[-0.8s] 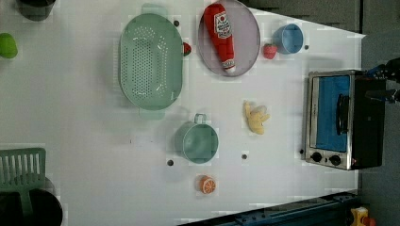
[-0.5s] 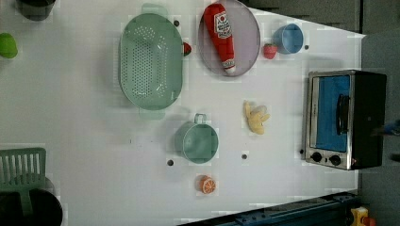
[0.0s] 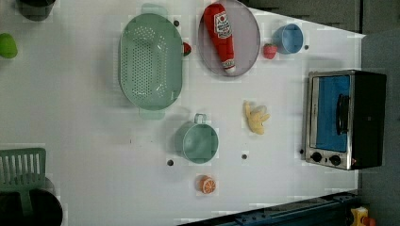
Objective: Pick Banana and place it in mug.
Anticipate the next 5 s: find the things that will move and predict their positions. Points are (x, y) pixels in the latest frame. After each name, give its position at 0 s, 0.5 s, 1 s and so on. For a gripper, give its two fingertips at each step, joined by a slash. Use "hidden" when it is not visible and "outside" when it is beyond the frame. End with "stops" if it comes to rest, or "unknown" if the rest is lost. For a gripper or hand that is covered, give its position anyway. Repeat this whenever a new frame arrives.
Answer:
yellow peeled plush banana: (256, 118) (256, 118) (256, 118) (256, 118) (255, 118) (254, 117) (260, 119) (295, 119) (309, 119) (276, 127) (228, 139)
black robot gripper: outside (279, 129)/(299, 142) (270, 122)/(290, 133) (255, 114)/(274, 124) (248, 114)/(264, 122) (245, 115)/(259, 121) (250, 117)/(262, 121) (283, 116)/(296, 119) (295, 116)/(310, 120) (262, 124)/(279, 131) (215, 135)/(232, 143)

